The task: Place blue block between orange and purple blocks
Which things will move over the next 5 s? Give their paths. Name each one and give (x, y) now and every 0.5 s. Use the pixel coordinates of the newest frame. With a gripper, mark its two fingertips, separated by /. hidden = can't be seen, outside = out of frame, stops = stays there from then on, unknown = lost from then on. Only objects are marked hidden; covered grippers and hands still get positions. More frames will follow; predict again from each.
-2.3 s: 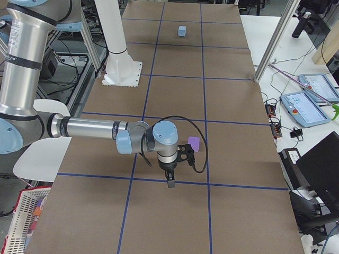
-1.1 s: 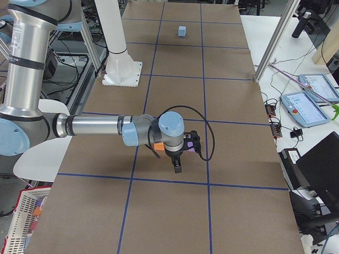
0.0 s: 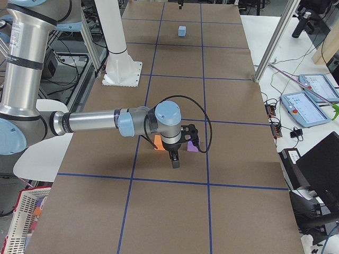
light blue block: (182, 31) (182, 31) (182, 31) (182, 31) (182, 31) (183, 37) (186, 51) (187, 61) (187, 68) (187, 74) hidden
robot's left gripper: (183, 9)/(181, 11) (179, 20)/(178, 23) (181, 28)/(180, 32) (184, 31)/(183, 36) (184, 34)/(183, 37) (186, 35)/(185, 38) (189, 47)/(188, 51) (189, 69)/(190, 73) (189, 70)/(190, 77) (195, 60)/(195, 67) (202, 35)/(200, 40)
robot's right gripper: (172, 148)/(176, 165) (170, 149)/(174, 166) (170, 149)/(174, 167) (170, 150)/(174, 167) (170, 149)/(174, 167) (170, 150)/(174, 167) (168, 151)/(172, 169) (168, 151)/(171, 169) (168, 151)/(171, 168) (175, 144)/(180, 161) (183, 137)/(190, 153)

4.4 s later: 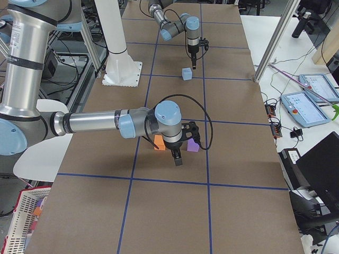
light blue block: (187, 74) hidden hidden hidden hidden (187, 74) (187, 74) (187, 74) (187, 74) (188, 75) (195, 81)
robot's left gripper: (194, 62)/(194, 69) (201, 38)/(200, 44) (202, 21)/(200, 27) (197, 11)/(196, 18) outside/(190, 4) outside/(187, 2) outside/(186, 1) outside/(186, 1) outside/(186, 1) outside/(186, 1) outside/(184, 2)
robot's right gripper: (174, 145)/(178, 162) (182, 139)/(189, 155) (194, 114)/(201, 130) (197, 76)/(205, 88) (190, 60)/(196, 70) (187, 60)/(191, 68) (187, 65)/(191, 72) (187, 68)/(189, 75) (186, 71)/(188, 77) (187, 71)/(188, 76) (195, 70)/(196, 76)

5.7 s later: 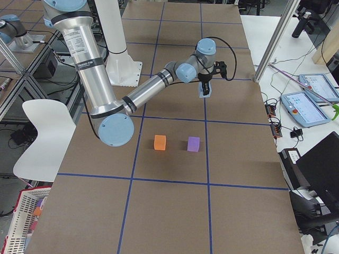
light blue block: (204, 90) (190, 124) (182, 133) (176, 138) (174, 138) (175, 140) (175, 141) (175, 141) hidden hidden hidden
robot's right gripper: (202, 91)/(203, 100) (188, 122)/(189, 131) (182, 132)/(182, 141) (176, 134)/(175, 143) (175, 135)/(174, 143) (176, 136)/(176, 144) (176, 133)/(176, 146) (180, 140)/(183, 155) (179, 150)/(183, 167) (175, 152)/(177, 170) (172, 156)/(174, 174)

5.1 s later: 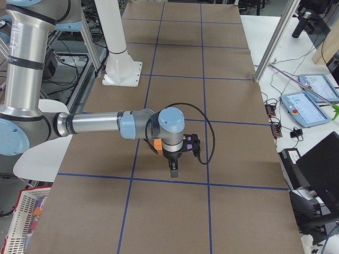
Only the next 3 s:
robot's right gripper: (172, 157)/(174, 175) (171, 157)/(174, 175) (171, 157)/(173, 175) (171, 157)/(173, 175) (172, 154)/(175, 172) (172, 150)/(175, 168) (172, 150)/(175, 168)

